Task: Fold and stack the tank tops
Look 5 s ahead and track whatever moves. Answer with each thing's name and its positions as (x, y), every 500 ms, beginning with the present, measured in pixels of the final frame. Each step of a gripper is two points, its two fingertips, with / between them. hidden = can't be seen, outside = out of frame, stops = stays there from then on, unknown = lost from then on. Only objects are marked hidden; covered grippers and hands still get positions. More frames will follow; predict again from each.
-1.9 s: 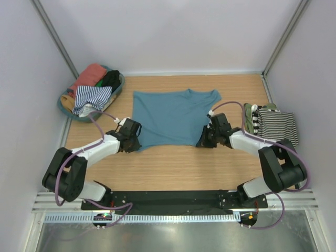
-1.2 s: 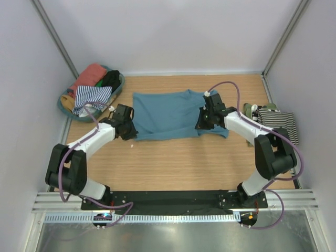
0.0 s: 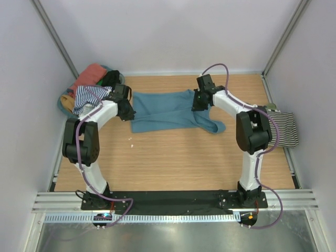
robot's left gripper: (132, 119)/(132, 118) (127, 119)/(136, 114) (127, 121)/(136, 116) (132, 126)/(141, 121) (134, 126)/(142, 122) (134, 126)/(142, 122) (133, 126)/(142, 122) (132, 127)/(140, 123) (131, 127)/(139, 123) (132, 121)/(139, 118) (134, 121)/(140, 118)
robot's right gripper: (193, 110)/(194, 110) (196, 114)/(205, 116) (203, 119)/(216, 122) (214, 119)/(225, 120) (215, 120)/(222, 120) (217, 119)/(217, 119) (221, 110)/(221, 110) (223, 112)/(231, 113) (206, 105)/(214, 106) (192, 115)/(199, 116) (194, 114)/(194, 114)

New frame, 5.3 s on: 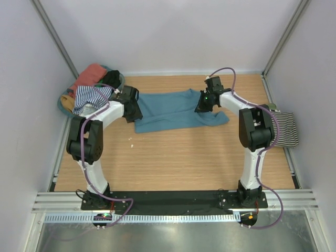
blue tank top: (178, 110) (179, 110) (178, 109) (179, 109) (179, 109) (179, 109) (179, 109) (179, 109) (181, 115) (184, 123) (187, 131)
robot's left gripper: (135, 121)/(140, 118) (139, 119)/(139, 119) (136, 114)/(136, 114) (129, 121)/(138, 115) (134, 131)/(143, 126) (137, 133)/(145, 128) (138, 131)/(145, 126) (142, 128)/(142, 128) (141, 141)/(141, 141) (130, 155)/(141, 148) (128, 124)/(139, 117)
robot's right gripper: (196, 111)/(196, 111) (197, 110)/(197, 110) (197, 111)/(197, 111) (196, 113)/(204, 116) (201, 120)/(209, 123) (210, 123)/(217, 126) (217, 119)/(221, 121) (218, 120)/(218, 120) (223, 137)/(223, 137) (229, 145)/(234, 149) (211, 115)/(218, 119)

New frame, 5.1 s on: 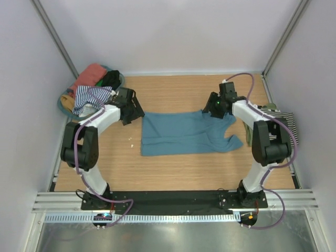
robot's left gripper: (132, 122)/(143, 116) (137, 115)/(146, 111) (140, 115)/(145, 113) (143, 114)/(143, 114) (144, 110)/(144, 110) (144, 107)/(144, 107) (143, 114)/(143, 114) (143, 121)/(144, 121) (142, 129)/(142, 129) (141, 138)/(142, 138) (135, 136)/(142, 132)
robot's right gripper: (203, 112)/(211, 116) (198, 110)/(202, 111) (201, 110)/(201, 110) (201, 109)/(201, 109) (203, 107)/(203, 107) (204, 107)/(204, 107) (206, 114)/(206, 114) (209, 121)/(209, 121) (210, 128)/(210, 128) (212, 136)/(214, 137) (217, 125)/(224, 129)

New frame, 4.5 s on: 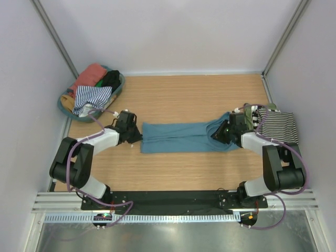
blue tank top: (190, 136) (190, 136) (190, 136) (190, 136) (190, 136) (189, 136) (187, 136) (184, 136) (183, 135) (182, 135) (179, 135)
robot's left gripper: (141, 138)/(142, 138) (135, 136)/(142, 132) (138, 125)/(147, 120) (140, 126)/(149, 121) (141, 125)/(146, 122) (143, 124)/(143, 124) (139, 124)/(139, 124) (135, 124)/(135, 124) (135, 124)/(135, 124) (135, 124)/(135, 124) (130, 127)/(130, 127)
robot's right gripper: (212, 136)/(214, 137) (217, 125)/(224, 129) (223, 109)/(235, 117) (223, 110)/(233, 116) (229, 115)/(229, 115) (228, 113)/(228, 113) (231, 118)/(231, 118) (234, 123)/(234, 123) (237, 126)/(238, 128) (237, 123)/(240, 129) (223, 130)/(228, 134)

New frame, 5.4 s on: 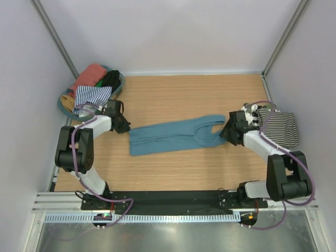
blue tank top: (177, 135) (178, 131) (182, 126) (188, 125) (189, 127) (189, 127) (189, 127) (189, 127) (189, 127) (190, 128) (190, 125)
robot's left gripper: (129, 130)/(129, 129) (127, 134)/(127, 134) (144, 148)/(144, 148) (165, 162)/(165, 162) (162, 163)/(171, 160) (151, 159)/(163, 156) (162, 157)/(171, 155) (171, 162)/(176, 162) (170, 163)/(178, 162) (173, 163)/(175, 163) (178, 157)/(178, 157)
robot's right gripper: (222, 136)/(228, 140) (225, 125)/(225, 125) (219, 100)/(219, 100) (207, 85)/(211, 89) (198, 89)/(206, 94) (207, 117)/(215, 121) (203, 152)/(211, 155) (201, 165)/(206, 167) (205, 169)/(205, 169) (205, 169)/(205, 169) (203, 158)/(203, 158)

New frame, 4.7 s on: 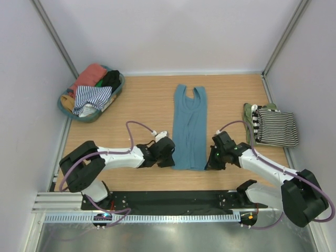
blue tank top: (190, 128) (190, 121) (189, 114) (189, 112) (189, 110) (190, 108) (190, 108) (190, 108) (187, 111) (185, 116) (185, 124)
robot's left gripper: (174, 163)/(174, 163) (176, 145)/(176, 145) (174, 122)/(175, 122) (176, 111)/(176, 111) (179, 104)/(179, 104) (168, 107)/(181, 102) (163, 120)/(175, 116) (167, 128)/(178, 125) (173, 123)/(174, 123) (170, 134)/(170, 134) (168, 138)/(168, 138)
robot's right gripper: (206, 169)/(206, 169) (201, 147)/(201, 147) (202, 121)/(202, 121) (206, 112)/(206, 112) (207, 107)/(207, 107) (206, 108)/(213, 112) (203, 125)/(210, 129) (201, 131)/(205, 132) (202, 130)/(202, 130) (205, 134)/(205, 134) (206, 139)/(206, 139)

